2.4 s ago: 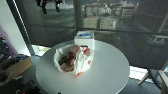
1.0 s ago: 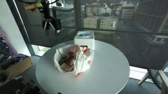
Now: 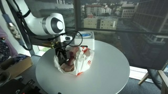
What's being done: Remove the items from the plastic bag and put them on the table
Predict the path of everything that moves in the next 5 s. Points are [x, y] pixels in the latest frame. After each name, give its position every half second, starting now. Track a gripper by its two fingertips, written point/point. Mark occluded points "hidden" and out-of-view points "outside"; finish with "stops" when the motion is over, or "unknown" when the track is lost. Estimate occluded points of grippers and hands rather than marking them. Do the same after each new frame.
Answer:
red plush radish with green leaves: [67, 61] [67, 61] [67, 61] [68, 58] [69, 40] [54, 35] [52, 43] [53, 54] [53, 62] stops
gripper: [67, 64]/[60, 61] [73, 63]/[66, 61] [73, 63]/[69, 62] [72, 60]/[71, 59] [72, 40]/[71, 40] [56, 31]/[55, 31] [49, 44]/[47, 44] [56, 45]/[50, 45] [70, 46]/[63, 45] [70, 55]/[63, 53] [73, 62]/[66, 60]

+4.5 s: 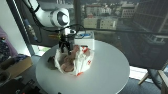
small purple toy: hidden hidden hidden hidden hidden [74, 54] [65, 49] [56, 44] [55, 51] [54, 57] [54, 57]
gripper: [70, 55]/[63, 53] [72, 62]/[66, 59] [76, 64]/[70, 62] [77, 64]/[72, 62] [74, 63]/[73, 63] [73, 56]/[72, 55] [66, 39]/[65, 40] [55, 46]/[54, 46] [52, 56]/[51, 57] [54, 56]/[51, 56] [66, 47]/[59, 47]

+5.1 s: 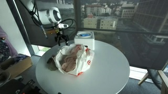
pink cloth: [70, 61] [70, 61] [70, 61] [71, 61] [74, 61] [76, 61] stops
white plastic bag with red logo: [74, 60] [75, 60] [75, 60] [76, 60] [78, 60] [79, 59] stops
gripper: [67, 45]/[60, 46] [69, 45]/[63, 45] [70, 59]/[64, 58] [76, 62]/[71, 60] [80, 64]/[75, 62] [79, 65]/[78, 65] [79, 62]/[78, 62] [80, 45]/[79, 45] [78, 50]/[77, 50] [79, 64]/[77, 63] [80, 66]/[76, 64]

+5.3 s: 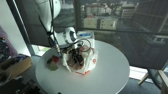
pink cloth: [77, 61] [78, 60] [78, 60] [78, 59] [79, 53] [76, 41] [71, 39] [64, 40] [58, 42] [58, 46] [58, 49]
gripper: [81, 66]/[77, 64] [82, 65]/[79, 64] [81, 65]/[81, 65] [80, 55]/[80, 55] [81, 38]/[81, 39] [75, 19]/[75, 20] [65, 15]/[64, 15] [57, 13]/[57, 14] [57, 31]/[57, 31] [57, 44]/[56, 44] [56, 38]/[51, 37]

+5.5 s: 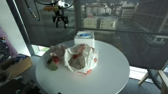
gripper: [66, 28]/[58, 28] [72, 33]/[64, 33] [74, 39]/[66, 38] [73, 41]/[66, 39] [75, 47]/[69, 43] [77, 54]/[72, 49] [82, 60]/[77, 55] [84, 64]/[80, 59] [83, 63]/[80, 60] [82, 62]/[81, 61] [83, 55]/[82, 54]

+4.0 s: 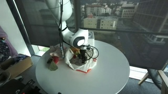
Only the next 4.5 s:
white cloth: [78, 61] [78, 60] [78, 60] [76, 50] [73, 32] [64, 31] [56, 43] [54, 52] stops
gripper: [83, 63]/[80, 60] [82, 62]/[81, 61] [83, 55]/[82, 54] [77, 41]/[76, 41] [74, 22]/[73, 21] [64, 19]/[62, 19] [55, 36]/[54, 36] [55, 51]/[54, 51] [62, 49]/[58, 48] [69, 34]/[61, 34]

